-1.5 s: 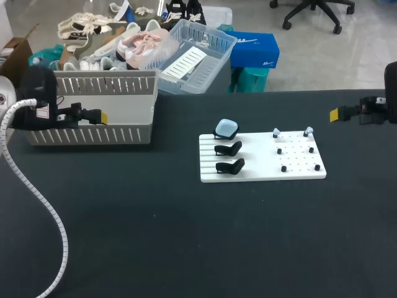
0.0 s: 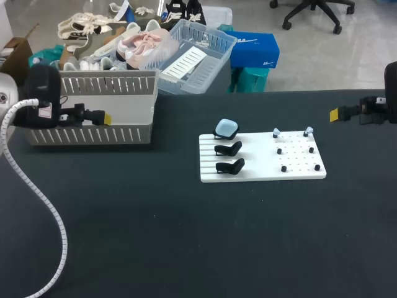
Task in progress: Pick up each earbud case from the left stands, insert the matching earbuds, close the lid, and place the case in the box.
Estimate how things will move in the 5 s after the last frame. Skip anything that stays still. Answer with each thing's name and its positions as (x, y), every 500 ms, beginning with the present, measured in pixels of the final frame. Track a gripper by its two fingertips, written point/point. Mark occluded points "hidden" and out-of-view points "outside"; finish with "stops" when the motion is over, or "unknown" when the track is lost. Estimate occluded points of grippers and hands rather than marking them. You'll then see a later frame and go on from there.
robot's left gripper: (82, 123)/(110, 122) (85, 109)/(109, 116) (92, 90)/(110, 103) (114, 82)/(119, 104) (139, 83)/(142, 107) (165, 93)/(166, 118) (179, 105)/(181, 129) (192, 109)/(197, 131) (201, 114)/(205, 129) (207, 118)/(212, 134) (213, 119)/(219, 136)

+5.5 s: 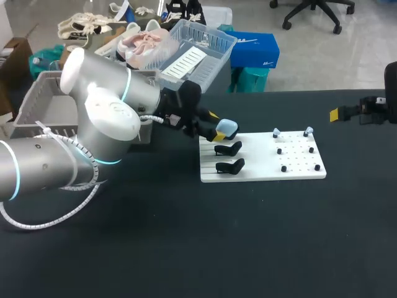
light blue earbud case: (226, 128) (226, 128) (226, 128) (227, 127) (227, 126) (226, 124) (221, 108) (213, 102) (207, 106) (206, 107) (206, 109)
robot's left gripper: (217, 122)/(223, 138) (219, 125)/(225, 137) (221, 124)/(226, 135) (222, 126)/(226, 136) (223, 127)/(225, 134) (222, 125)/(224, 131) (218, 107)/(220, 114) (210, 101)/(211, 108) (205, 106)/(205, 114) stops

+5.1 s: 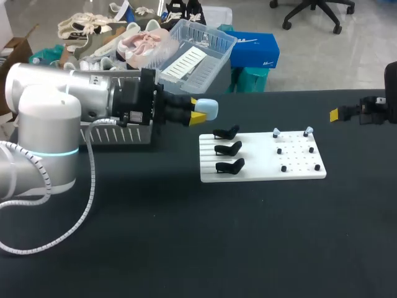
light blue earbud case: (206, 109) (225, 121) (238, 123) (244, 124) (249, 127) stops
robot's left gripper: (205, 109)/(206, 117) (227, 122)/(227, 130) (237, 122)/(237, 129) (243, 124)/(244, 132) (249, 128)/(250, 135) stops
robot's right gripper: (333, 118)/(360, 121) (333, 118)/(360, 121) (333, 118)/(360, 121) (333, 118)/(360, 121) (333, 118)/(360, 121) (333, 118)/(360, 121) (313, 124)/(340, 123) (294, 134)/(319, 128) (274, 137)/(300, 129) (260, 135)/(288, 129) (257, 135)/(286, 129)

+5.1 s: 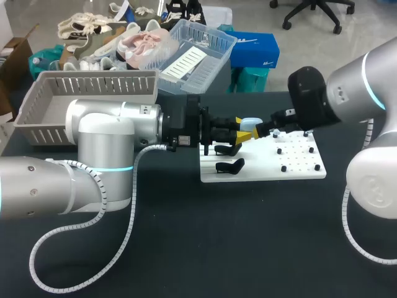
robot's right gripper: (257, 135)/(286, 129) (256, 134)/(286, 129) (257, 133)/(287, 128) (257, 133)/(288, 128) (256, 129)/(287, 124) (255, 120)/(286, 114) (281, 120)/(313, 113) (304, 128)/(336, 114) (306, 133)/(333, 117) (303, 136)/(327, 119) (309, 133)/(321, 125)

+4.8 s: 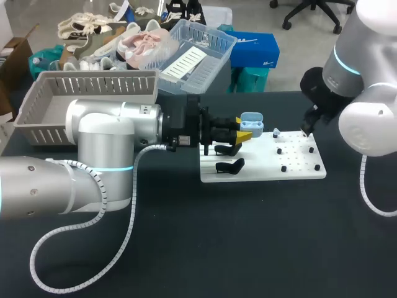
light blue earbud: hidden hidden hidden hidden (306, 128) (297, 125) (286, 121) (283, 121) (284, 124) hidden hidden
robot's right gripper: (307, 133)/(323, 122) (309, 134)/(319, 127) (309, 135)/(317, 129) (310, 133)/(315, 130) (310, 130)/(314, 127) (307, 122)/(310, 119) (295, 120)/(299, 117) (287, 121)/(290, 117) (282, 128)/(286, 126) (275, 130)/(281, 129) (275, 131)/(281, 129)

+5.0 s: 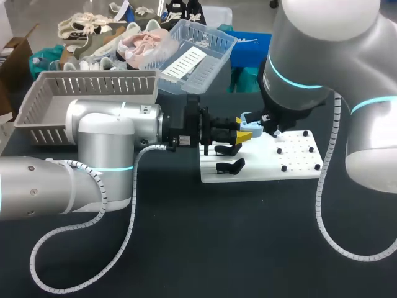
light blue earbud: hidden (282, 119) (274, 118) (273, 117) (279, 115) (270, 113) (267, 115) (263, 117) stops
robot's right gripper: (275, 131)/(281, 129) (282, 124)/(288, 124) (273, 124)/(280, 123) (272, 122)/(279, 121) (278, 119)/(284, 119) (269, 116)/(276, 117) (268, 122)/(274, 123) (265, 118)/(270, 120) (260, 120)/(265, 122) (264, 120)/(269, 122) (264, 120)/(269, 122)

